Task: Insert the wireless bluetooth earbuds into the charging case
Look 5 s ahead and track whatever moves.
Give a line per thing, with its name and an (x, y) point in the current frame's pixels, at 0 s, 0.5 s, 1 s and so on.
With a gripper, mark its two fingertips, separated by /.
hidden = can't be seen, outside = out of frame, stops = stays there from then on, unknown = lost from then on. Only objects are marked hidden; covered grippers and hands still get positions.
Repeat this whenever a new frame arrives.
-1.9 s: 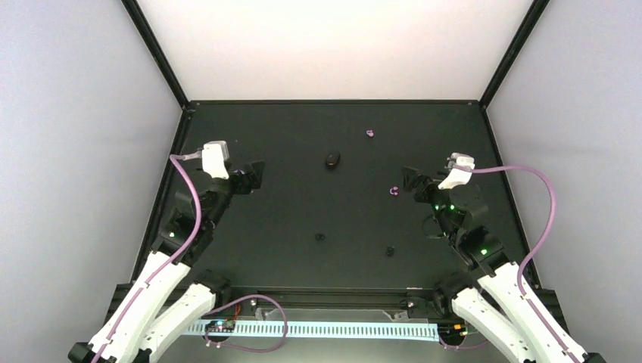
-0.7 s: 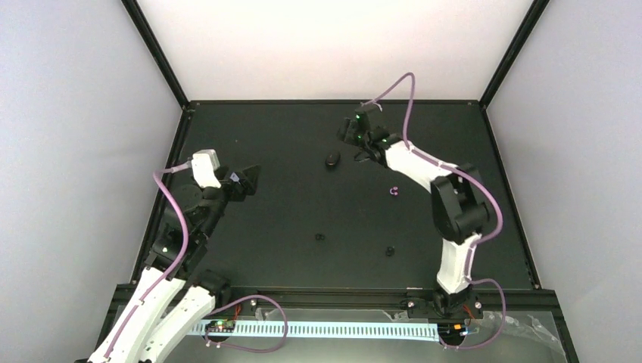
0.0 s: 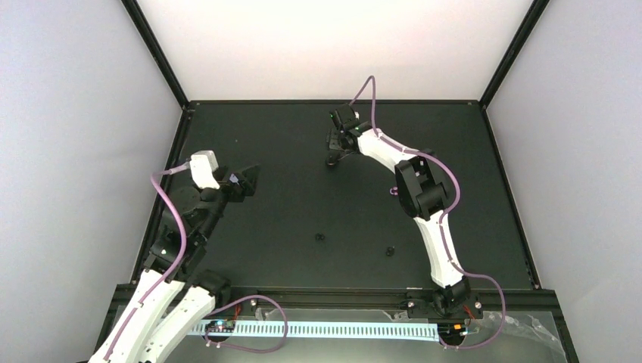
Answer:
right gripper: (328, 148)/(330, 132) (327, 161)/(328, 146) (328, 162)/(329, 148) (330, 162)/(330, 149) (330, 163)/(330, 151) (334, 174)/(333, 163) (348, 215)/(344, 203) (357, 247)/(350, 234) stops

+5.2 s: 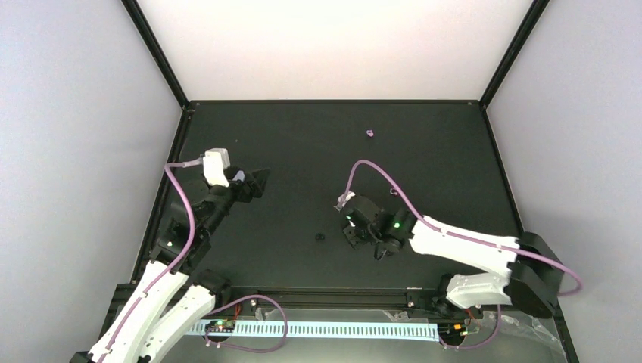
black charging case: hidden hidden hidden hidden hidden hidden hidden (326, 210) (321, 220) stops
left gripper: (271, 168)/(265, 187) (291, 183)/(297, 201) (307, 200)/(314, 217) (317, 207)/(320, 222) (323, 209)/(325, 221) (327, 210)/(329, 220) (327, 209)/(329, 219) (325, 205)/(325, 216) (320, 216)/(320, 227) stops
right gripper: (353, 247)/(345, 234) (331, 237)/(330, 223) (322, 235)/(327, 221) (322, 232)/(327, 219) (322, 229)/(328, 216) (322, 226)/(328, 213) (322, 226)/(328, 212) (321, 235)/(332, 205) (331, 230)/(340, 204) (327, 236)/(331, 216) (325, 232)/(328, 221)

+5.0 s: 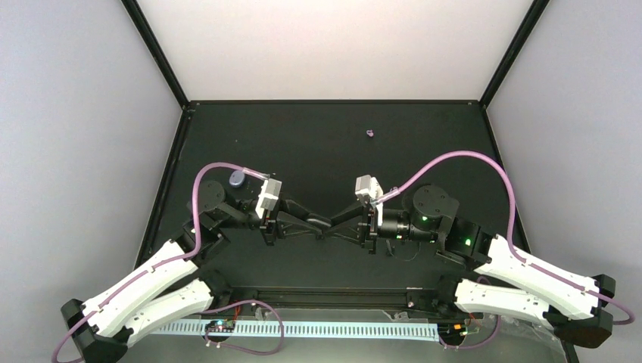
right gripper: (325, 232)/(328, 221) (325, 232)/(328, 220) (325, 232)/(328, 220) (326, 231)/(330, 218) (326, 231)/(330, 218) (326, 231)/(330, 218) (326, 231)/(330, 217) (327, 230)/(331, 212) (326, 222)/(334, 198) (327, 213)/(337, 192) (327, 212)/(337, 192)

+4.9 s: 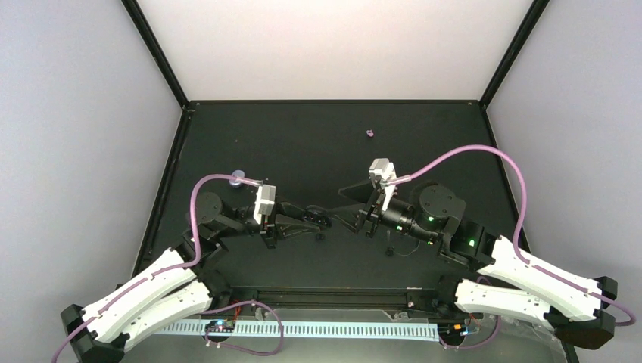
right gripper: (328, 212)/(338, 192) (321, 217)/(333, 196) (321, 215)/(331, 197) (322, 215)/(332, 196) (327, 209)/(341, 190) (331, 214)/(340, 196) (328, 223)/(328, 210) (323, 223)/(317, 216) stops

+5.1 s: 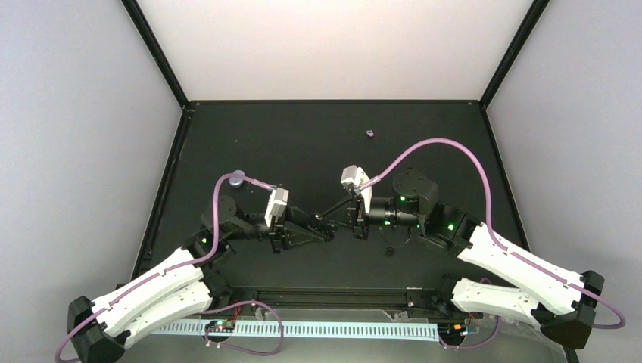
black charging case: (322, 227) (322, 227) (321, 226) (318, 222) (311, 219) (306, 219) stops
left gripper: (319, 223)/(323, 239) (319, 223)/(323, 239) (318, 222)/(322, 238) (315, 220)/(320, 235) (308, 218)/(315, 233) (302, 219)/(309, 234) stops
right gripper: (325, 221)/(318, 217) (325, 221)/(318, 217) (326, 221)/(318, 216) (330, 220)/(329, 206) (336, 223)/(347, 204) (332, 235)/(340, 224) (318, 236)/(323, 226) (316, 239)/(321, 229) stops

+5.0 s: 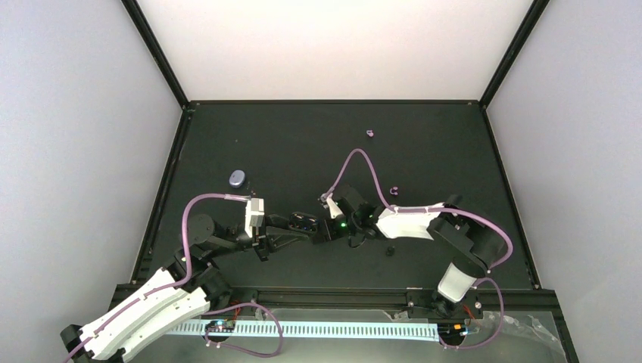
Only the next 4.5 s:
right gripper: (312, 243)/(317, 232) (314, 232)/(316, 218) (316, 239)/(316, 227) (317, 241)/(316, 229) (317, 241)/(317, 230) (318, 241)/(317, 230) (317, 242)/(315, 232) (316, 245)/(312, 235) (318, 247)/(313, 239) (331, 246)/(327, 239)

